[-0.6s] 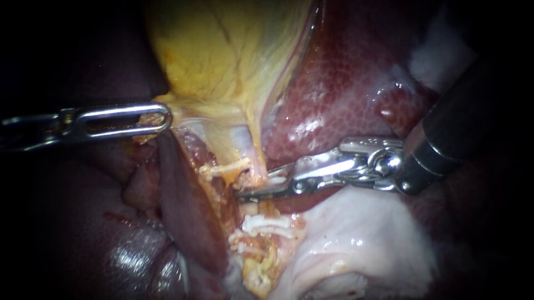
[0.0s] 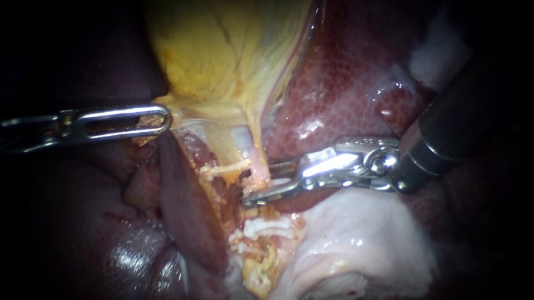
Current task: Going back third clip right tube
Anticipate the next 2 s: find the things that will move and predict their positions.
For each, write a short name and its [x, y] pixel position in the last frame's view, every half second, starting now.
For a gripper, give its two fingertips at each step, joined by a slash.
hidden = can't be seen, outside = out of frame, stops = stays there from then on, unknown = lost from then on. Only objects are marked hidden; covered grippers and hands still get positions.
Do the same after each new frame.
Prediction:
yellow gallbladder: [232, 63] [232, 64] [232, 64] [235, 66] [244, 67]
left gripper: [171, 116]/[169, 122] [171, 117]/[169, 122] [170, 117]/[168, 122] [179, 125]/[176, 130] [213, 138]/[211, 143]
right gripper: [243, 175]/[242, 202] [267, 174]/[269, 208] [274, 173]/[276, 213] [305, 149]/[306, 197] [315, 142]/[319, 194]

